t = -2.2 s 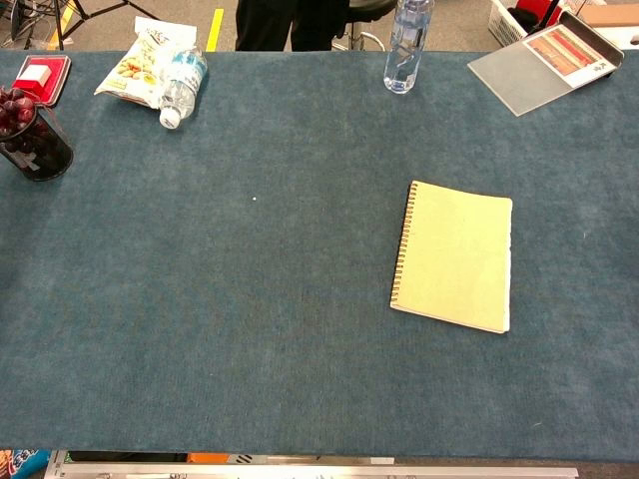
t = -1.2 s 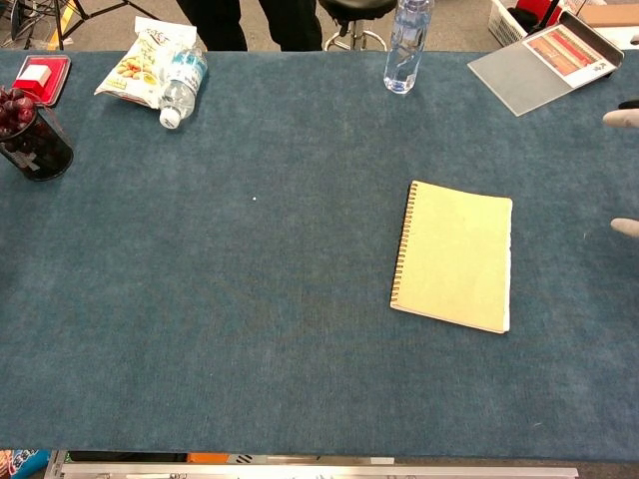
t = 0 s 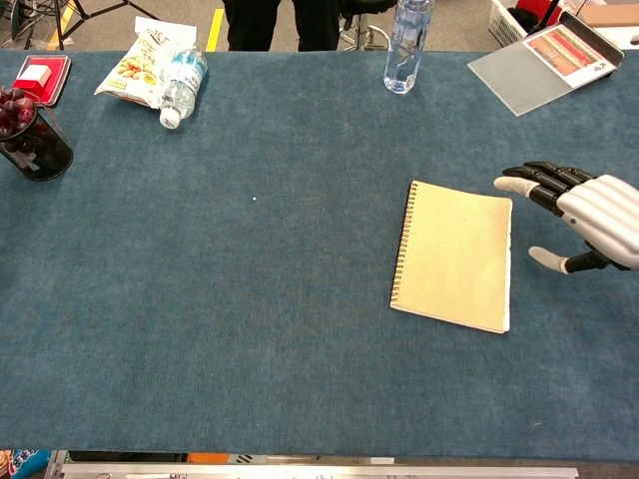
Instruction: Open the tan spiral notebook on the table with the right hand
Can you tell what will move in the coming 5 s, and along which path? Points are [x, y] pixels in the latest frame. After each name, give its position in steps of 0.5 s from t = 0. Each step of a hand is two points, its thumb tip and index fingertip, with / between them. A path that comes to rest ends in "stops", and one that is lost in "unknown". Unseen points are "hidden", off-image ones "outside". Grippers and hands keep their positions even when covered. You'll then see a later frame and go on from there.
tan spiral notebook: [455, 256] [455, 256] [455, 256] [455, 256] [455, 256] [455, 256] [445, 251] [433, 242] [426, 239] [423, 238] [434, 242]
right robot hand: [530, 250]/[495, 183] [521, 258]/[483, 196] [518, 267]/[480, 206] [514, 272]/[475, 213] [511, 274]/[471, 217] [510, 277]/[470, 222] [497, 268]/[458, 211] [488, 249]/[450, 190] [479, 244]/[444, 199] [476, 237]/[452, 222] [487, 236]/[466, 228]

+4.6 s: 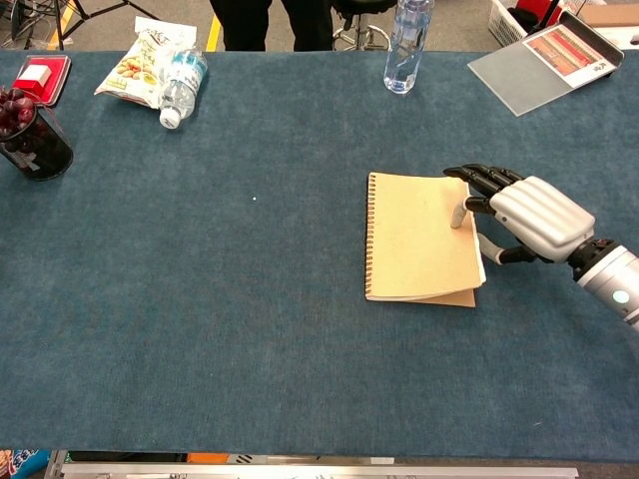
tan spiral notebook: [422, 238] [436, 243] [501, 250] [552, 269] [549, 271] [547, 285] [541, 290] [512, 275] [489, 269] stops
right robot hand: [475, 236]/[454, 226] [490, 236]/[469, 229] [549, 217]/[532, 215] [541, 201]/[525, 203] [529, 201]/[513, 205] [524, 216]/[506, 223] [520, 226]/[483, 195] [515, 222]/[474, 161] [506, 215]/[469, 143] [523, 210]/[487, 129] [597, 169]/[574, 69]

